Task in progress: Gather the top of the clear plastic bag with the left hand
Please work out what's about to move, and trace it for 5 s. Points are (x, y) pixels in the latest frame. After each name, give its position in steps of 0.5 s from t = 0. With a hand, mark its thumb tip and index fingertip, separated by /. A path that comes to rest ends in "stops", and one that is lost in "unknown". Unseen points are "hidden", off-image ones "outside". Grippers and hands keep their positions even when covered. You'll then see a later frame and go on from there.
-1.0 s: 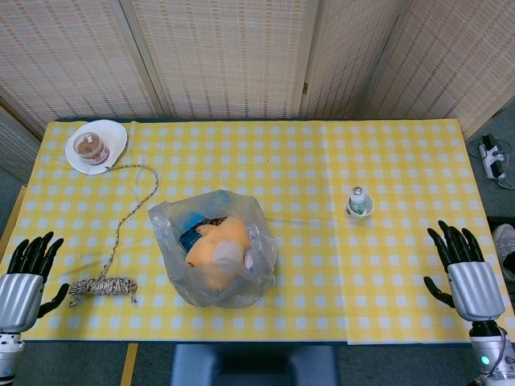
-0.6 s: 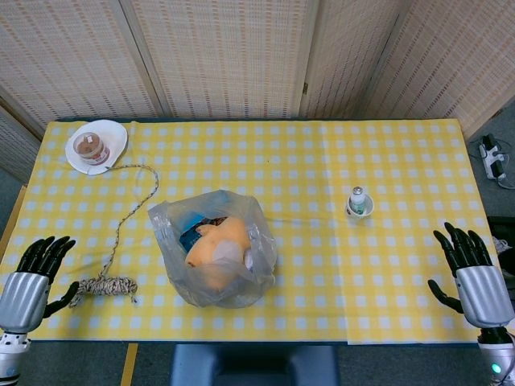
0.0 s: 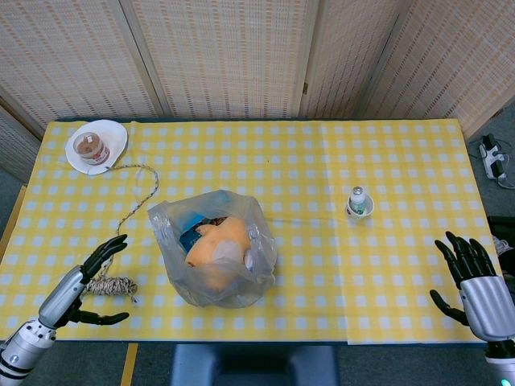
left hand: (128, 314)/(126, 244) (148, 326)/(163, 249) (160, 317)/(180, 234) (166, 317)/(198, 229) (169, 319)/(203, 235) (182, 316)/(220, 236) (212, 318)/(255, 244) (230, 320)/(274, 250) (242, 317)/(290, 245) (247, 301)/(295, 233) (251, 283)/(278, 236)
right hand: (431, 291)/(436, 240) (434, 294)/(438, 244) (432, 294)/(436, 244) (435, 292)/(441, 242) (436, 291)/(442, 241) (436, 290)/(442, 240) (438, 292)/(444, 241) (442, 294)/(450, 243) stops

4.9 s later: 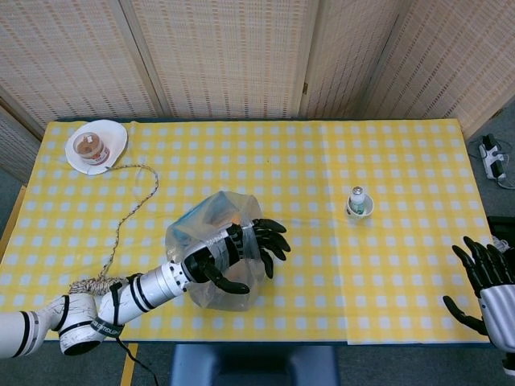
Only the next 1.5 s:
clear plastic bag with toy and snacks: (217, 250) (220, 252) (224, 258) (226, 269)
left hand: (249, 290)/(286, 231) (256, 259)/(247, 251) (247, 237)/(234, 235) (253, 208)/(239, 203)

